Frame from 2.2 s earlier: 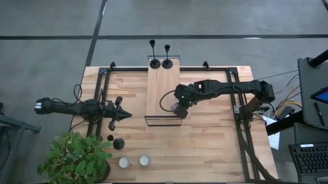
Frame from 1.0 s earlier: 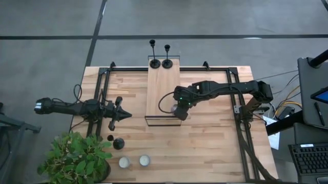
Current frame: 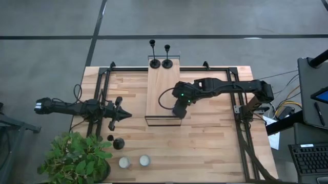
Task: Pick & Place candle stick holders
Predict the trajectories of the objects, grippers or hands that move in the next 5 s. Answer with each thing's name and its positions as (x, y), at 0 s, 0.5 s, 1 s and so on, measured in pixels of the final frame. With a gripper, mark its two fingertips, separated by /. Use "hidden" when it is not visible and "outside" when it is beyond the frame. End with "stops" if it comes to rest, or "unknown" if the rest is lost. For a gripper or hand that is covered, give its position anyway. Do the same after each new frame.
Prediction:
robot's left gripper: (132, 115)/(131, 116) (132, 116)/(131, 116) (132, 115)/(131, 116) (132, 116)/(131, 116) (132, 116)/(131, 116) (132, 116)/(131, 116) (131, 114)/(131, 115) (128, 113)/(128, 113) (119, 111)/(117, 114) (106, 117)/(106, 121) (105, 122)/(104, 125)
robot's right gripper: (175, 105)/(177, 103) (174, 106)/(174, 105) (177, 117)/(177, 117) (186, 123)/(186, 123) (197, 126)/(197, 126) (204, 125)/(204, 125) (207, 125)/(207, 125) (206, 119)/(206, 119) stops

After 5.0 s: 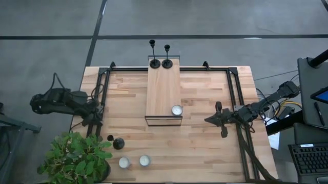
short black candlestick holder: (116, 143) (116, 143) (116, 143) (116, 143) (116, 143) (116, 143) (116, 143) (120, 142) (129, 142) (137, 128) (146, 95)
robot's left gripper: (105, 122)/(104, 125) (106, 126)/(105, 130) (109, 134)/(108, 137) (110, 136)/(110, 138) (115, 134)/(114, 137) (114, 138)/(112, 141) (117, 141)/(115, 144) (120, 141)/(119, 142) (127, 135)/(127, 135) (130, 120)/(129, 120) (136, 89)/(136, 89)

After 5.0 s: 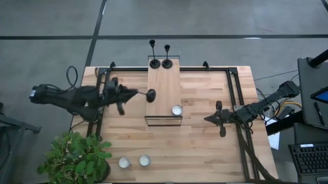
short black candlestick holder: (146, 95) (158, 78) (159, 70) (159, 67) stops
robot's left gripper: (136, 89)/(136, 89) (152, 71)/(152, 71) (158, 63)/(158, 64) (159, 61)/(160, 61) (159, 60)/(160, 61) (158, 59)/(160, 61) (153, 67)/(155, 70) (151, 92)/(153, 95) (150, 132)/(151, 136) (151, 151)/(151, 155) (148, 152)/(148, 157)

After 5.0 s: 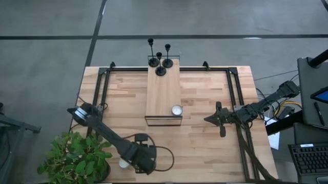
white candle in metal tin: hidden hidden hidden hidden hidden hidden (161, 132) (165, 107) (164, 108) stops
robot's left gripper: (148, 152)/(148, 157) (146, 154)/(146, 158) (145, 153)/(145, 157) (147, 156)/(147, 157) (148, 157)/(148, 157) (152, 150)/(152, 150) (162, 124)/(162, 124) (164, 99)/(164, 99) (162, 102)/(162, 102) (165, 104)/(165, 104) (165, 105)/(165, 105)

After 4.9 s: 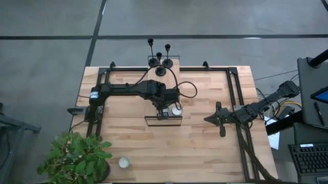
robot's left gripper: (165, 105)/(165, 105) (165, 105)/(165, 105) (165, 103)/(165, 106) (161, 108)/(161, 110) (153, 136)/(153, 139) (135, 149)/(135, 152) (128, 158)/(127, 161) (127, 158)/(127, 162) (127, 159)/(127, 161) (130, 158)/(130, 158) (133, 151)/(133, 151)

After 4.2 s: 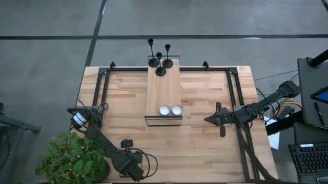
white candle in metal tin: hidden hidden hidden (146, 122) (149, 117) (151, 111) stops
robot's left gripper: (128, 159)/(128, 159) (130, 157)/(130, 157) (138, 144)/(138, 144) (144, 111)/(144, 111) (146, 101)/(146, 101) (148, 105)/(148, 105) (150, 106)/(150, 106) (151, 105)/(151, 106) (152, 104)/(153, 105) (147, 107)/(147, 108) (144, 125)/(144, 125)

